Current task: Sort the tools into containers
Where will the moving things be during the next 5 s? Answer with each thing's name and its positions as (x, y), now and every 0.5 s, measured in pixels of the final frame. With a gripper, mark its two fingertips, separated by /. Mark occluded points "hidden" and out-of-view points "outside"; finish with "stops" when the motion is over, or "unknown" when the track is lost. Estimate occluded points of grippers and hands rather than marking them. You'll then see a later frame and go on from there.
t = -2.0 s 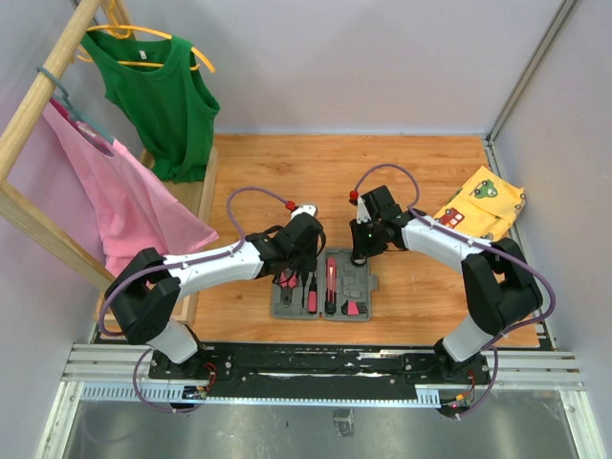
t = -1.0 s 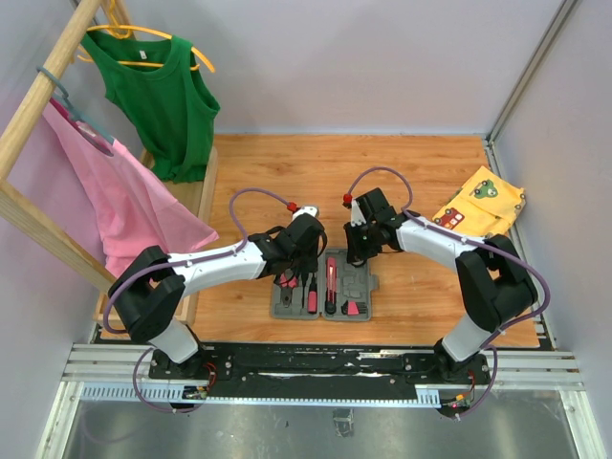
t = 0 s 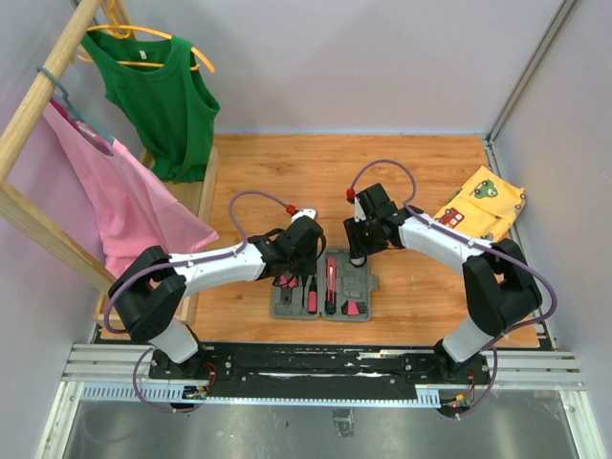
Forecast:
black tape roll: (358, 259) (358, 259) (358, 259) (358, 259) (358, 259) (358, 259) (358, 259) (358, 259) (358, 259) (357, 259) (345, 258)
robot's right gripper: (351, 256)/(363, 252) (351, 259)/(363, 254) (349, 258)/(362, 253) (350, 259)/(363, 254) (351, 260)/(362, 255) (352, 260)/(362, 255) (351, 261)/(362, 256) (352, 263)/(363, 258) (352, 264)/(362, 260) (351, 265)/(361, 261) (339, 263)/(348, 259)

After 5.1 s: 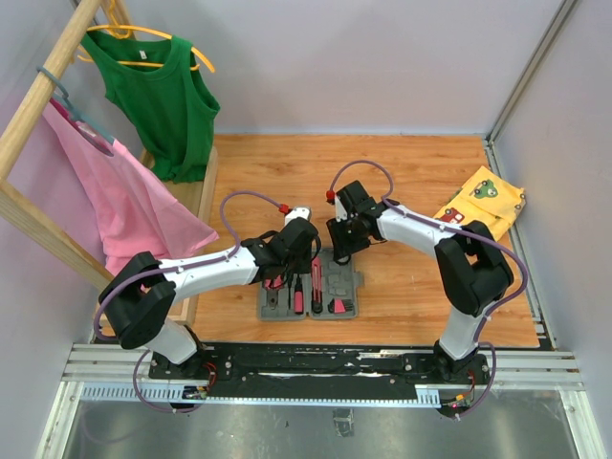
robot's left gripper: (304, 262)/(311, 262) (303, 259)/(309, 259) (297, 258)/(304, 258) (297, 257)/(304, 257) (296, 256)/(304, 257) (296, 256)/(304, 257) (298, 260)/(305, 260) (301, 260)/(311, 261) (310, 260)/(323, 261) (322, 259)/(335, 260) (329, 257)/(341, 259)

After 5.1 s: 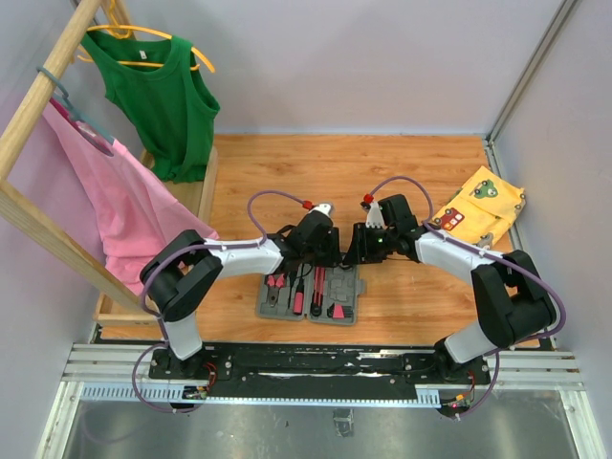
black tape roll: (346, 262) (346, 262) (346, 262) (347, 262) (347, 262) (346, 257) (346, 247) (349, 237) (351, 235) stops
robot's left gripper: (330, 258)/(341, 259) (333, 258)/(341, 259) (335, 257)/(346, 258) (338, 251)/(348, 252) (337, 260)/(344, 260) (340, 259)/(342, 259) (340, 244)/(342, 244) (346, 230)/(347, 231) (349, 229)/(350, 229) stops
robot's right gripper: (344, 262)/(351, 262) (347, 261)/(354, 261) (352, 259)/(360, 259) (355, 260)/(363, 260) (357, 260)/(364, 259) (358, 258)/(367, 258) (357, 243)/(377, 236) (358, 234)/(371, 212) (361, 248)/(370, 209) (351, 248)/(356, 210) (347, 243)/(349, 219)

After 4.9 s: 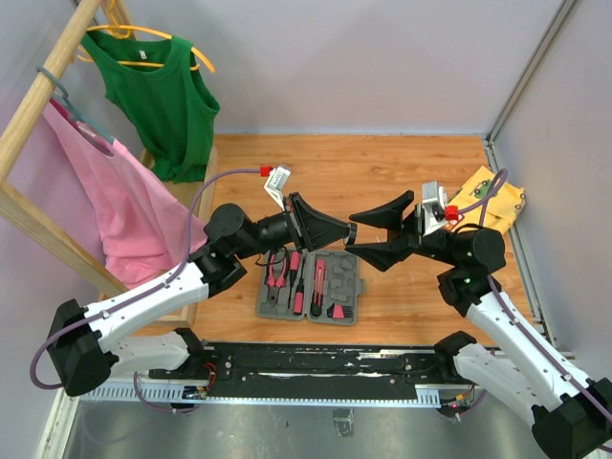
black tape roll: (351, 233) (352, 228) (358, 224) (355, 228) (348, 245) (348, 253) (349, 259) stops
robot's left gripper: (351, 229)/(351, 229) (350, 226)/(352, 229) (328, 220)/(338, 226) (290, 241)/(307, 242) (281, 243)/(298, 243) (282, 247)/(297, 247) (283, 247)/(298, 247) (284, 247)/(299, 247) (287, 248)/(301, 248) (304, 257)/(316, 258) (326, 258)/(333, 259)
robot's right gripper: (347, 245)/(349, 218) (348, 239)/(350, 221) (356, 227)/(363, 213) (349, 237)/(360, 230) (344, 251)/(356, 245) (341, 257)/(352, 250) (342, 264)/(352, 257) (339, 268)/(354, 258) (344, 261)/(357, 252) (354, 259)/(361, 256) (354, 255)/(356, 254)

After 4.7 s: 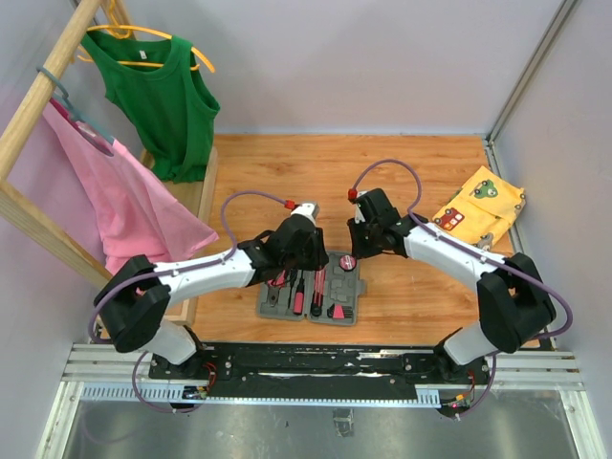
robot's left gripper: (319, 257)/(328, 259) (328, 259)/(335, 260) (332, 260)/(337, 260) (336, 261)/(340, 261) (337, 262)/(340, 262) (339, 255)/(342, 256) (340, 260)/(342, 260) stops

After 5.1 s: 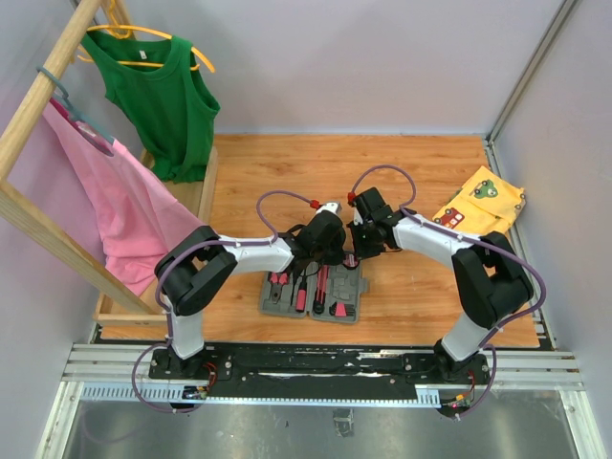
robot's left gripper: (343, 259)/(343, 259) (343, 258)/(343, 258) (339, 260)/(342, 261) (339, 262)/(341, 262) (342, 262)/(343, 262) (343, 261)/(343, 262) (343, 262)/(343, 262) (342, 261)/(344, 261) (342, 244)/(346, 245) (285, 237)/(295, 238) (259, 246)/(275, 244)
robot's right gripper: (356, 259)/(356, 259) (354, 258)/(355, 258) (354, 254)/(355, 254) (354, 261)/(355, 261) (355, 262)/(355, 261) (356, 262)/(356, 262) (355, 266)/(355, 266) (354, 262)/(355, 262) (355, 253)/(365, 251) (362, 274)/(382, 270) (354, 286)/(370, 287)

